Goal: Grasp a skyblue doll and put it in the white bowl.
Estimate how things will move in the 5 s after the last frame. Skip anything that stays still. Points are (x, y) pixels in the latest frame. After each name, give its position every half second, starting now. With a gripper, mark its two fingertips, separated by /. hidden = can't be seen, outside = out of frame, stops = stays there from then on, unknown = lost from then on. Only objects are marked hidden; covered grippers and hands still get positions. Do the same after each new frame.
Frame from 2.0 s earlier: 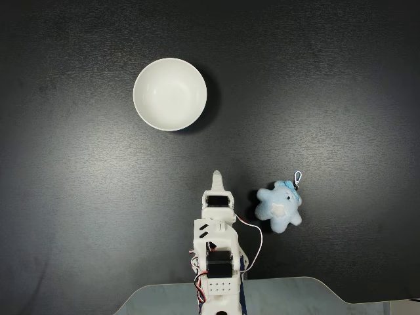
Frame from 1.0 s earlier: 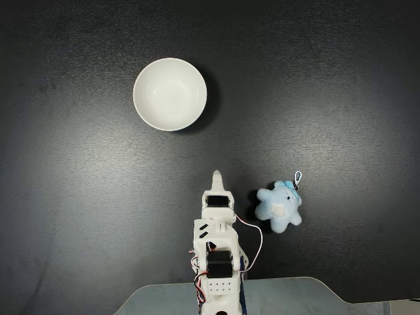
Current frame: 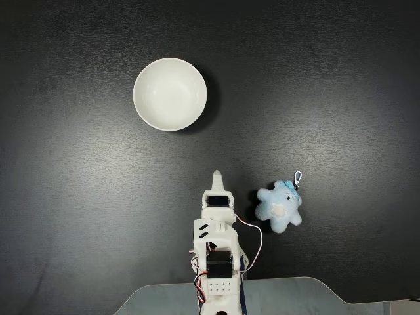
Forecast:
white robot gripper: (217, 171)/(217, 173) (217, 171)/(217, 173) (217, 168)/(217, 170) (214, 160)/(214, 163) (238, 168)/(233, 174) (303, 180)/(295, 189) (336, 211)/(333, 214) (327, 202)/(325, 205) (308, 198)/(309, 206) (292, 198)/(296, 210) (281, 193)/(287, 205)

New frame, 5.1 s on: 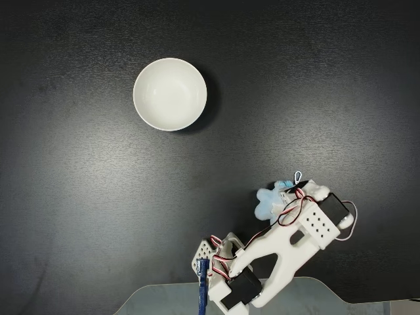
sky-blue plush doll: (279, 206) (279, 206) (279, 206) (279, 206) (280, 204) (281, 199) (283, 196) (285, 197) (309, 199) (332, 192) (306, 183)
white robot gripper: (279, 192)/(285, 204) (257, 176)/(275, 201) (269, 180)/(288, 213) (266, 182)/(287, 215) (261, 184)/(283, 213) (261, 183)/(282, 211) (265, 179)/(284, 206) (267, 182)/(282, 203) (296, 191)/(302, 199) (322, 181)/(326, 191) (293, 166)/(297, 179)

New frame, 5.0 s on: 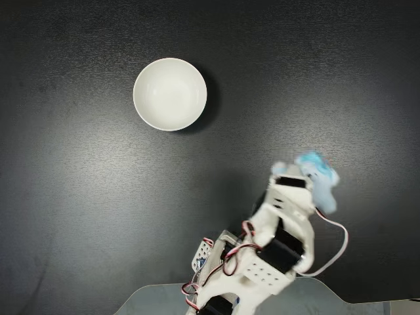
sky-blue plush doll: (306, 183) (199, 151) (159, 131) (156, 100) (176, 90) (178, 98) (172, 96) (169, 96) stops
white robot gripper: (293, 166)/(297, 179) (180, 144)/(190, 154) (141, 127)/(152, 135) (139, 97)/(149, 105) (161, 89)/(169, 96) (165, 95)/(173, 102) (156, 93)/(167, 102) (157, 64)/(171, 88) (165, 54)/(180, 86) (205, 124)/(208, 131) (213, 167)/(214, 169)

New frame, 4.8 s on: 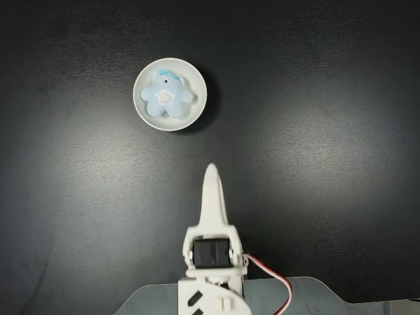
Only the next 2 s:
white robot gripper: (211, 164)/(213, 166) (215, 171)/(215, 173) (216, 175)/(216, 177) (216, 180)/(216, 182) (216, 180)/(216, 182)

